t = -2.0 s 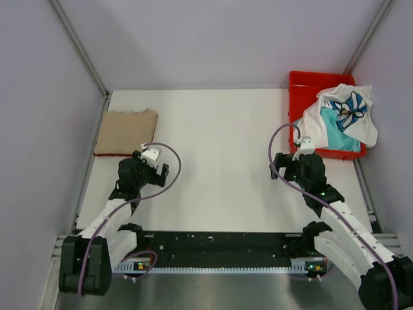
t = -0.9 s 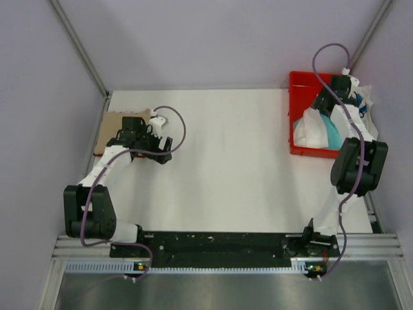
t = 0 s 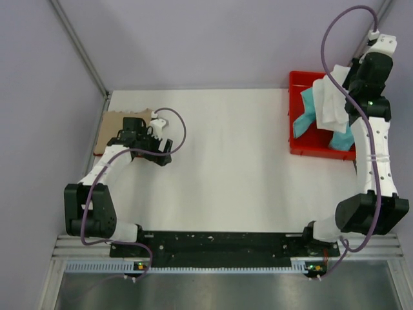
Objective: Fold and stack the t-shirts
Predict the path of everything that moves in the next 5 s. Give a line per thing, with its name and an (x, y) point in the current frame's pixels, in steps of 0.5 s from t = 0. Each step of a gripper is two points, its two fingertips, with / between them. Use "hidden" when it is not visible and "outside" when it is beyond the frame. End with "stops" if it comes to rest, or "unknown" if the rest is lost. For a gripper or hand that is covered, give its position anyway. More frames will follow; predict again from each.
white t-shirt with daisy print: (334, 100) (328, 100) (313, 106) (305, 124) (302, 125) (302, 124) (319, 114) (319, 93) (195, 147) (173, 159) (173, 159)
teal t-shirt: (323, 123) (319, 125) (309, 131) (305, 138) (305, 139) (305, 139) (306, 139) (309, 143) (305, 146) (305, 146) (309, 143)
robot's left gripper: (155, 151)/(171, 160) (155, 151)/(171, 160) (155, 151)/(171, 160) (155, 151)/(171, 160) (155, 152)/(171, 161) (156, 153)/(172, 161) (156, 153)/(172, 162) (151, 149)/(168, 158) (128, 143)/(148, 147) (137, 139)/(156, 146) (145, 142)/(163, 150)
robot's right gripper: (355, 74)/(356, 74) (351, 70)/(352, 70) (329, 71)/(330, 71) (308, 112)/(325, 115) (308, 126)/(326, 128) (310, 135)/(312, 135) (359, 62)/(359, 63) outside (193, 55)/(194, 55) (232, 128)/(252, 117) (273, 148)/(279, 138)

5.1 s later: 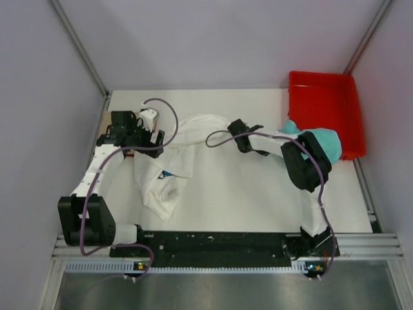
white t-shirt with daisy print: (173, 159) (173, 159) (173, 159) (173, 159) (173, 159) (174, 159) (181, 161) (206, 177) (219, 177) (224, 175) (224, 174)
teal t-shirt: (310, 142) (316, 142) (332, 130) stops
robot's left gripper: (145, 142)/(163, 150) (145, 142)/(163, 151) (148, 145)/(165, 155) (128, 160)/(148, 168) (130, 178)/(148, 183) (145, 177)/(145, 177) (167, 138)/(167, 138) (231, 145)/(231, 149) (226, 118)/(236, 139) (133, 134)/(153, 145) (116, 147)/(137, 154)
robot's right gripper: (275, 146)/(278, 141) (308, 105)/(308, 105) (311, 71)/(338, 63) (210, 149)/(221, 136) (183, 174)/(193, 165) (190, 171)/(191, 171) (229, 125)/(229, 125) (274, 134)/(274, 134) (255, 153)/(279, 143) (195, 206)/(203, 188) (177, 215)/(179, 205)

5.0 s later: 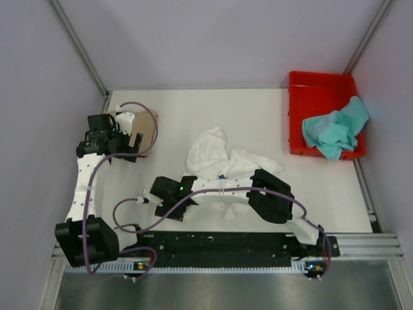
white t-shirt with daisy print: (224, 174) (225, 174) (225, 174) (225, 174) (225, 174) (228, 174) (233, 177) (242, 174) (245, 153) (237, 84) (205, 145)
robot's left gripper: (115, 147)/(137, 154) (130, 145)/(148, 155) (182, 154)/(189, 174) (199, 165)/(198, 186) (203, 176)/(203, 176) (209, 178)/(209, 178) (202, 147)/(205, 169) (211, 144)/(214, 162) (208, 124)/(208, 124) (160, 61)/(160, 61) (178, 176)/(175, 195)
robot's right gripper: (176, 217)/(179, 204) (198, 191)/(198, 191) (259, 150)/(260, 150) (239, 173)/(253, 161) (220, 194)/(230, 180) (208, 179)/(209, 177) (250, 159)/(250, 159) (265, 150)/(265, 150) (291, 105)/(292, 105) (299, 39)/(299, 38) (249, 172)/(249, 172)

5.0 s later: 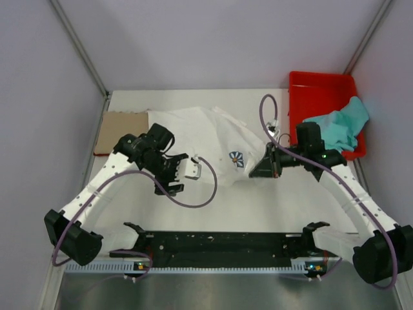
white t-shirt with daisy print: (205, 145) (208, 150) (208, 152) (208, 152) (207, 149) (207, 143) (211, 158) (204, 111) (215, 78) (212, 150) (211, 167)
robot's left gripper: (178, 176)/(175, 195) (185, 143)/(193, 152) (189, 147)/(195, 150) (192, 149)/(192, 149) (181, 138)/(181, 138) (104, 127)/(104, 127) (95, 126)/(95, 126) (105, 43)/(105, 43) (114, 66)/(114, 66) (122, 160)/(122, 160) (116, 179)/(116, 179)
robot's right gripper: (249, 174)/(249, 174) (251, 186)/(251, 186) (254, 185)/(254, 185) (255, 184)/(255, 184) (263, 174)/(263, 174) (290, 153)/(290, 153) (289, 129)/(289, 129) (292, 22)/(292, 22) (289, 70)/(289, 69) (253, 215)/(253, 214) (246, 238)/(240, 224)

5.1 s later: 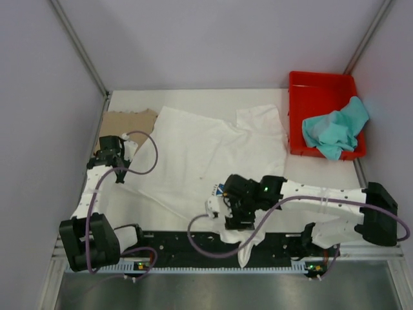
white t-shirt with daisy print: (210, 169) (210, 169) (209, 169) (205, 169) (205, 169) (205, 169) (205, 169) (205, 165) (208, 133) (216, 93) (238, 65)
robot's left gripper: (116, 179)/(116, 179) (118, 179)/(118, 179) (119, 180)/(119, 180) (119, 178)/(119, 178) (119, 179)/(119, 179) (119, 177)/(119, 177) (119, 176)/(119, 176) (126, 170)/(126, 170) (126, 169)/(126, 169) (128, 57)/(128, 57) (113, 46)/(113, 46)
robot's right gripper: (239, 229)/(236, 213) (273, 174)/(287, 175) (274, 173)/(275, 173) (219, 165)/(224, 162) (231, 173)/(239, 169) (260, 215)/(276, 215) (260, 217)/(260, 217) (259, 187)/(260, 187) (275, 186)/(276, 186) (289, 45)/(290, 45) (330, 48)/(330, 49)

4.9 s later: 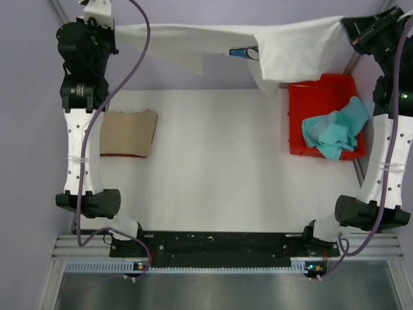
white t-shirt with daisy print: (242, 49) (223, 130) (218, 152) (218, 152) (218, 152) (218, 152) (218, 152) (219, 153) (222, 158) (222, 157) (221, 152)
robot's left gripper: (106, 24)/(106, 24) (130, 150)/(130, 150) (133, 185)/(133, 185) (137, 173)/(137, 173) (140, 171)/(140, 171) (141, 171)/(141, 171) (140, 174)/(140, 174) (144, 182)/(144, 182) (138, 189)/(138, 189) (141, 168)/(141, 168) (144, 154)/(144, 154)
robot's right gripper: (344, 18)/(344, 19) (291, 162)/(292, 162) (282, 189)/(283, 189) (271, 156)/(280, 159) (278, 194)/(288, 202) (281, 204)/(287, 211) (292, 199)/(293, 199) (302, 194)/(302, 194) (298, 200)/(299, 200) (289, 180)/(289, 180) (289, 160)/(290, 161)

